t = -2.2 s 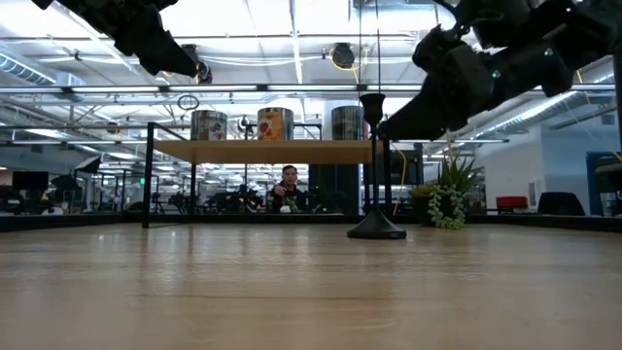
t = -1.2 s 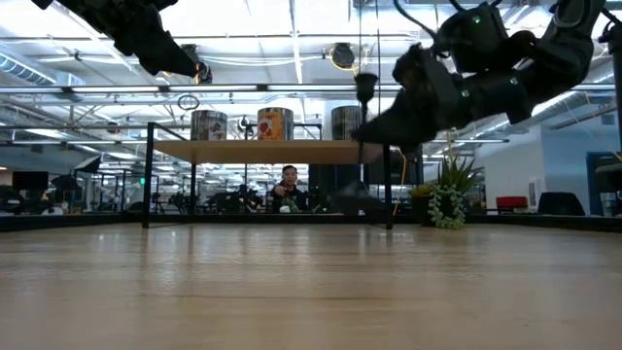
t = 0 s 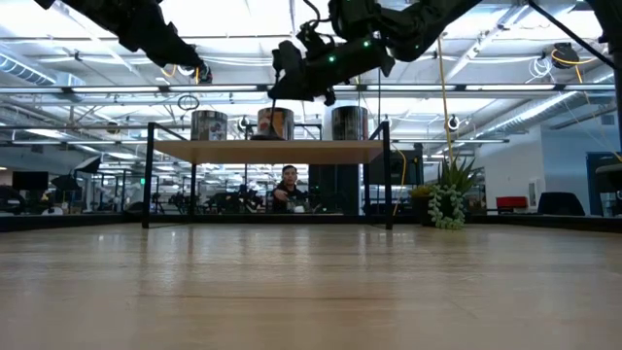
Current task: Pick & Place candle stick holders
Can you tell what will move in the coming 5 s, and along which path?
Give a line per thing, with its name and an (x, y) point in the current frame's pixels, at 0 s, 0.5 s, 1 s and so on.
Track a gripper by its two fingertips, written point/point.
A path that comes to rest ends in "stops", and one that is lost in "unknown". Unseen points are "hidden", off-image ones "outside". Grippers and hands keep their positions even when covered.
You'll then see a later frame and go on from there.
robot's left gripper: (202, 64)/(197, 59) (202, 64)/(197, 59) (174, 62)/(169, 55) (100, 60)/(79, 47) (27, 57)/outside outside outside outside outside outside outside
robot's right gripper: (274, 98)/(275, 98) (272, 94)/(276, 97) (283, 83)/(289, 86) (295, 73)/(299, 77) (293, 63)/(297, 67) (292, 62)/(296, 66) (291, 58)/(295, 62) stops

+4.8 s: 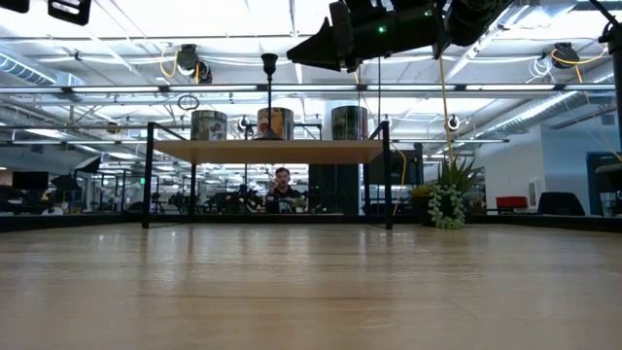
gold candlestick holder: hidden hidden (196, 60) (202, 55) (190, 63) (193, 77) stops
robot's left gripper: outside outside outside outside (193, 24)/(195, 22) (201, 50)/(203, 48) (208, 71)/(211, 69) (209, 75)/(209, 75) (214, 74)/(214, 74) (213, 80)/(217, 78) (209, 70)/(215, 66)

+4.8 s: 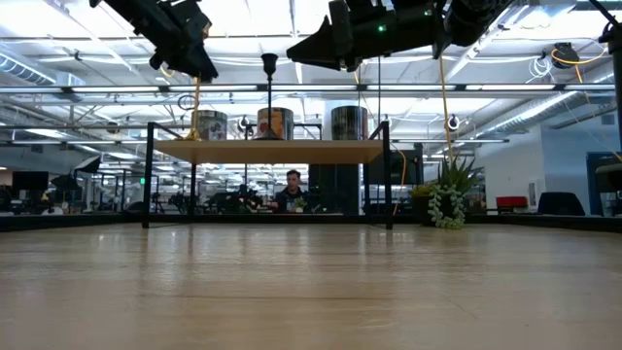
robot's left gripper: (211, 79)/(217, 76) (203, 62)/(209, 58) (180, 67)/(184, 62) (174, 74)/(175, 67) (186, 73)/(187, 65) (189, 69)/(189, 60) stops
robot's right gripper: (291, 52)/(295, 57) (291, 56)/(295, 60) (297, 63)/(299, 68) (411, 17)/(400, 29) outside outside outside outside outside outside outside

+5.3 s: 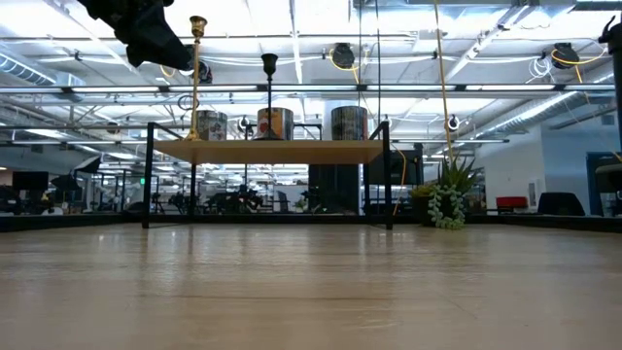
gold candlestick holder: hidden hidden hidden hidden hidden hidden hidden hidden (489, 74) (380, 54) (357, 71)
robot's right gripper: outside outside outside outside outside outside outside outside outside outside (348, 54)/(349, 55)

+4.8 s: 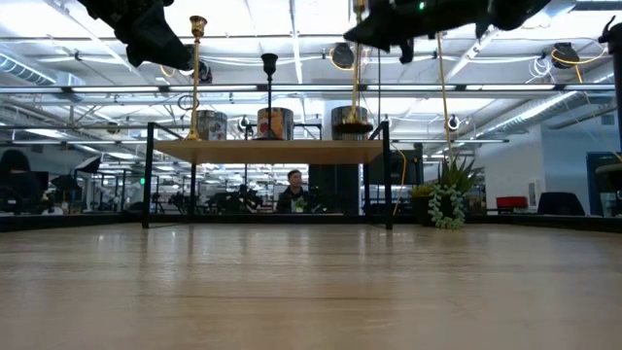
gold candlestick holder: (356, 65) (360, 80) stops
robot's left gripper: (189, 68)/(190, 60) (189, 68)/(190, 60) (189, 68)/(190, 60) (182, 51)/(181, 38) (143, 17)/(139, 4) (126, 38)/(123, 27) (161, 98)/(161, 90) (164, 112)/(165, 105) stops
robot's right gripper: (346, 37)/(346, 37) (350, 64)/(351, 64) (349, 66)/(353, 69) (353, 83)/(361, 87) (366, 75)/(373, 81) (419, 67)/(420, 76) (460, 66)/(455, 76) (472, 73)/(466, 82) (479, 107)/(473, 116) (480, 114)/(473, 120) (480, 112)/(473, 119)

